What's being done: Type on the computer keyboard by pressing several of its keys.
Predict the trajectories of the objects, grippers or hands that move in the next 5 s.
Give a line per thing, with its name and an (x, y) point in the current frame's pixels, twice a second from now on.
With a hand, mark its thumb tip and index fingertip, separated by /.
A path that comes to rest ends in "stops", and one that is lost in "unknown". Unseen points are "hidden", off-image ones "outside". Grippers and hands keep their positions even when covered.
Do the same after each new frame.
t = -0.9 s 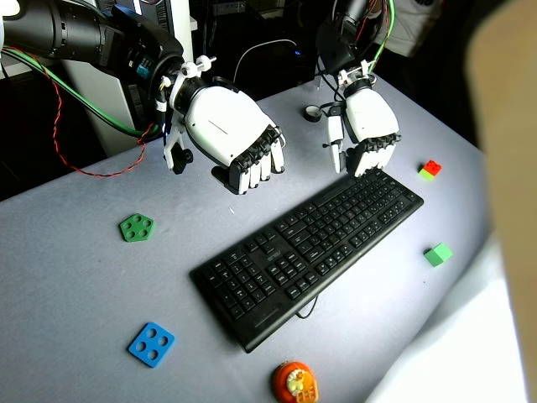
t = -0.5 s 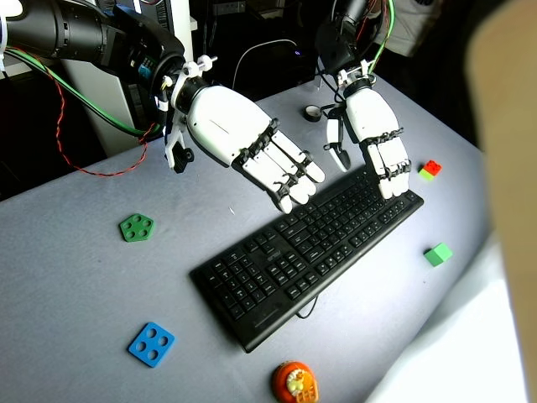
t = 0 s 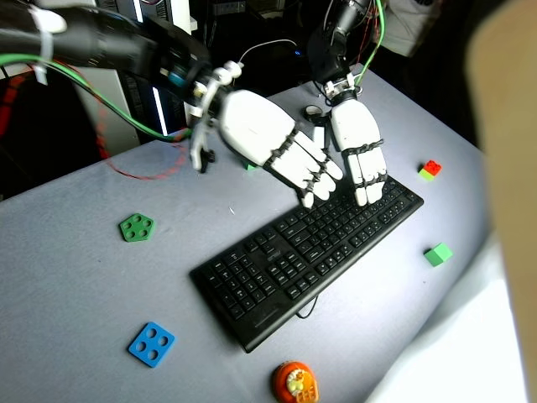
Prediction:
left white robot hand: (294, 161)/(340, 177) (319, 181)/(352, 204) (320, 185)/(352, 210) (322, 188)/(353, 216) (323, 191)/(348, 218) (316, 188)/(345, 217) (310, 186)/(342, 215) (305, 186)/(340, 214) (301, 185)/(338, 212) stops
right white robot hand: (321, 163)/(362, 204) (322, 166)/(357, 208) (325, 168)/(359, 208) (329, 169)/(361, 208) (332, 172)/(352, 204) (337, 175)/(358, 205) (340, 178)/(362, 208) (341, 181)/(364, 216) (342, 184)/(366, 224) (331, 182)/(369, 227) (324, 176)/(369, 224)

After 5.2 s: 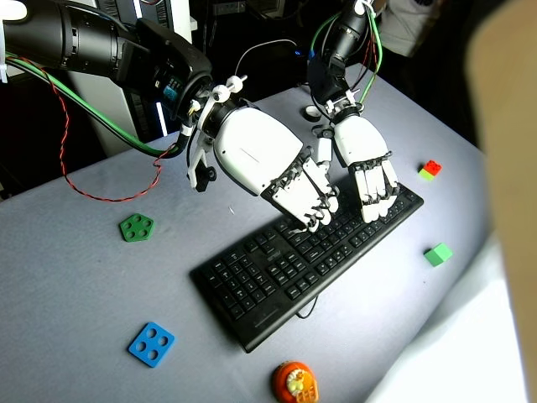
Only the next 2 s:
left white robot hand: (297, 184)/(335, 210) (294, 183)/(330, 210) (291, 181)/(321, 203) (288, 178)/(313, 197) (285, 176)/(306, 191)
right white robot hand: (324, 174)/(368, 222) (332, 185)/(363, 223) (339, 178)/(372, 207) (345, 172)/(381, 190) (351, 166)/(388, 176)

